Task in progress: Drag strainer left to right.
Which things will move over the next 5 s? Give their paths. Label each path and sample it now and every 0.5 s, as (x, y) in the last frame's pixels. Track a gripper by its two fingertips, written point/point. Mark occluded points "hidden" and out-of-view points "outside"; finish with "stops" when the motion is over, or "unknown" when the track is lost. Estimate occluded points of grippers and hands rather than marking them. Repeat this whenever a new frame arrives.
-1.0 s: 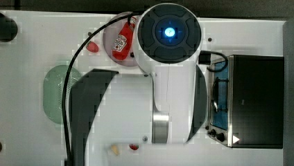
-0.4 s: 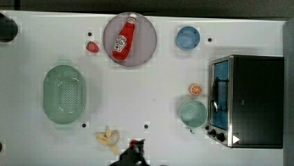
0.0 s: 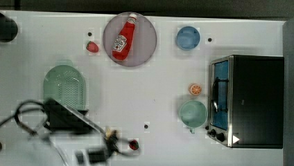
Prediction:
green oval strainer: (64, 94) (64, 94) (64, 94) (64, 94) (66, 96) (74, 97) (88, 97) (106, 99) (122, 98) (137, 96) (151, 96)
gripper: (110, 140)/(81, 118) (77, 127)/(61, 108) (63, 120)/(56, 99) (72, 112)/(70, 93) (82, 110)/(80, 91) (93, 111)/(92, 93) (101, 106)/(101, 87) (118, 109)/(119, 90) (132, 106)/(134, 88) (151, 107)/(152, 89) (162, 105)/(164, 87)

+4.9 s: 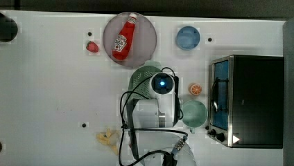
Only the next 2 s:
green oval strainer: (148, 95) (159, 98) (164, 100) stops
gripper: (158, 105)/(160, 87) (172, 109)/(173, 91) (171, 109)/(168, 91) (168, 107)/(161, 87) (172, 105)/(156, 77)

